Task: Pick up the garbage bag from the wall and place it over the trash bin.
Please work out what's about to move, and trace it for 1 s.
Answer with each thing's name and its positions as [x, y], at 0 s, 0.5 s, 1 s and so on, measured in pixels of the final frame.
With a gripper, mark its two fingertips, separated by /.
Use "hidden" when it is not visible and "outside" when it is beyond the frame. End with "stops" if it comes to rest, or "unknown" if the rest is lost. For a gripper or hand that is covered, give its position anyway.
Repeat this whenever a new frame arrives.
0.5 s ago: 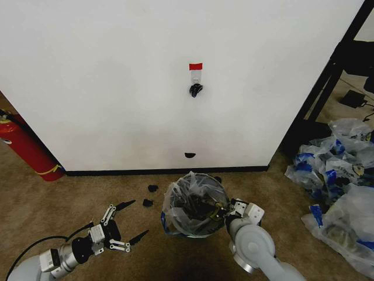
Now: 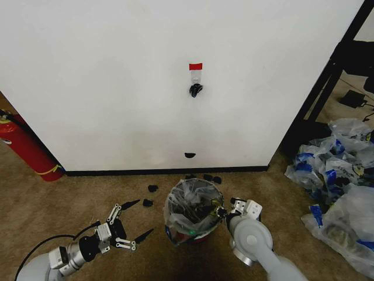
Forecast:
robot's left gripper: [139, 202]/[151, 228] [104, 164]/[130, 173] [87, 158]/[116, 159]
robot's right gripper: [227, 212]/[219, 207] [244, 171]/[221, 169] [261, 180]/[234, 192]

